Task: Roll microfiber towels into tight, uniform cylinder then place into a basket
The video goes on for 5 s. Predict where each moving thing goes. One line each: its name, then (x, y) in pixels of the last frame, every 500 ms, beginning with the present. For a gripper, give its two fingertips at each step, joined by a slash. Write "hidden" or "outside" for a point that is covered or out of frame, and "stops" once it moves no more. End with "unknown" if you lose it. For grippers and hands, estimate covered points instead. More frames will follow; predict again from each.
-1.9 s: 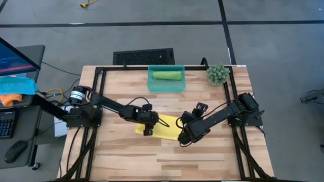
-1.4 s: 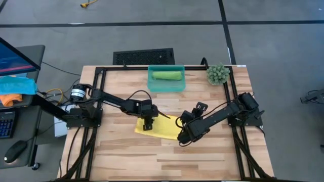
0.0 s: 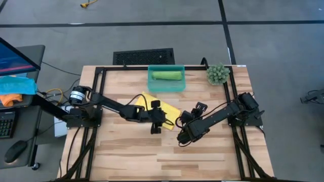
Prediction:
yellow microfiber towel: (156, 111) (156, 111) (156, 115) (153, 122) (148, 126) (146, 126) (146, 126) (146, 126) (150, 126) (154, 127) (156, 128)
robot's left gripper: (167, 113)/(167, 119) (169, 118)/(169, 123) (166, 123)/(165, 128) (156, 137)/(154, 142) (143, 139)/(141, 145) (135, 119)/(134, 123) (132, 111)/(132, 111) (144, 113)/(144, 113) (151, 115)/(151, 115) (164, 118)/(164, 118) (156, 117)/(156, 117)

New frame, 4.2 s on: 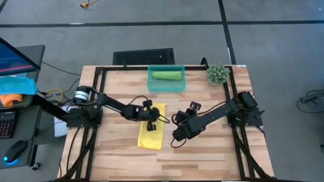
yellow microfiber towel: (152, 126) (155, 127) (157, 128) (158, 129) (158, 129) (158, 129) (158, 129) (158, 129) (158, 129) (158, 128) (157, 126)
robot's left gripper: (157, 116)/(157, 116) (165, 118)/(165, 118) (149, 121)/(149, 121) (141, 135)/(141, 135) (141, 145)/(140, 147) (143, 146)/(141, 150) (144, 147)/(143, 151) (146, 146)/(144, 150) stops
robot's right gripper: (186, 112)/(188, 109) (187, 113)/(188, 110) (193, 118)/(195, 115) (178, 135)/(179, 131) (169, 145)/(169, 139) (165, 150)/(165, 142) (164, 154)/(162, 147) (163, 158)/(161, 150) (164, 157)/(162, 149) (165, 149)/(165, 143) (165, 144)/(164, 143)

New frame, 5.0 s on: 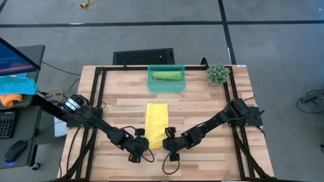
yellow microfiber towel: (157, 126) (158, 130) (159, 134) (161, 133) (163, 130) (164, 129) stops
robot's left gripper: (146, 145)/(146, 149) (145, 149)/(145, 149) (143, 149)/(143, 149) (147, 132)/(147, 132) (150, 124)/(150, 124) (151, 122)/(151, 122) (152, 119)/(152, 124) (153, 127)/(152, 132) (163, 132)/(161, 137) (158, 130)/(157, 134) (156, 129)/(155, 134)
robot's right gripper: (165, 144)/(164, 143) (166, 149)/(166, 149) (164, 156)/(164, 156) (170, 141)/(170, 140) (173, 133)/(173, 133) (172, 131)/(173, 130) (174, 132)/(176, 128) (175, 132)/(178, 125) (175, 135)/(177, 129) (173, 132)/(174, 129) (176, 126)/(177, 125)

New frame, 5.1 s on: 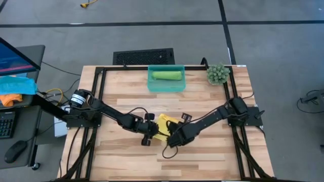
yellow microfiber towel: (166, 128) (172, 126) (172, 126) (172, 126) (173, 127) (174, 127) (170, 127) stops
robot's left gripper: (156, 129)/(156, 134) (159, 130)/(158, 135) (163, 129)/(162, 134) (163, 127)/(163, 131) (165, 128)/(164, 132) (164, 128)/(163, 133) (162, 132)/(163, 136) (156, 127)/(157, 132) (152, 131)/(152, 135) (153, 134)/(153, 138) (154, 138)/(153, 144)
robot's right gripper: (178, 126)/(178, 125) (179, 123)/(180, 122) (179, 122)/(180, 121) (182, 122)/(183, 118) (183, 121)/(185, 117) (191, 119)/(193, 116) (193, 123)/(195, 120) (195, 126)/(198, 122) (197, 127)/(199, 124) (182, 138)/(183, 133) (177, 144)/(178, 138)

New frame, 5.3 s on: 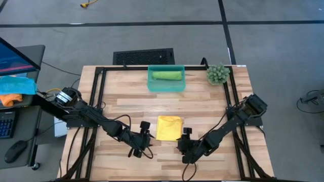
yellow microfiber towel: (169, 128) (169, 128) (170, 128) (170, 128) (170, 128) (167, 131) (163, 137) (161, 143) (164, 146) stops
robot's left gripper: (155, 138)/(153, 145) (159, 138)/(157, 145) (161, 136)/(160, 142) (161, 133)/(159, 139) (160, 131)/(159, 135) (156, 137)/(156, 137) (151, 143)/(150, 144) (149, 144)/(149, 145) (142, 142)/(143, 142) (147, 148)/(147, 148) (148, 152)/(148, 153)
robot's right gripper: (176, 147)/(177, 139) (176, 149)/(176, 141) (177, 144)/(178, 137) (178, 142)/(179, 135) (177, 140)/(177, 134) (175, 144)/(175, 144) (170, 153)/(170, 153) (171, 153)/(171, 153) (176, 161)/(176, 161) (172, 159)/(172, 159) (169, 159)/(169, 158)

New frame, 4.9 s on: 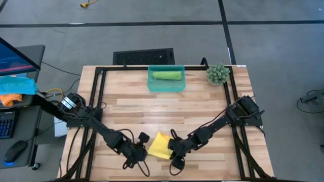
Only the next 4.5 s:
yellow microfiber towel: (162, 146) (161, 145) (161, 144) (162, 142) (163, 141) (165, 140) (168, 140) stops
robot's left gripper: (147, 152)/(147, 152) (149, 149)/(146, 155) (148, 153)/(145, 159) (151, 154)/(147, 160) (153, 148)/(150, 154) (156, 144)/(154, 150) (159, 136)/(158, 142) (159, 139)/(157, 145) (159, 135)/(158, 141) (160, 134)/(159, 140)
robot's right gripper: (170, 159)/(170, 159) (167, 158)/(167, 157) (167, 155)/(167, 155) (168, 154)/(168, 154) (168, 154)/(168, 154) stops

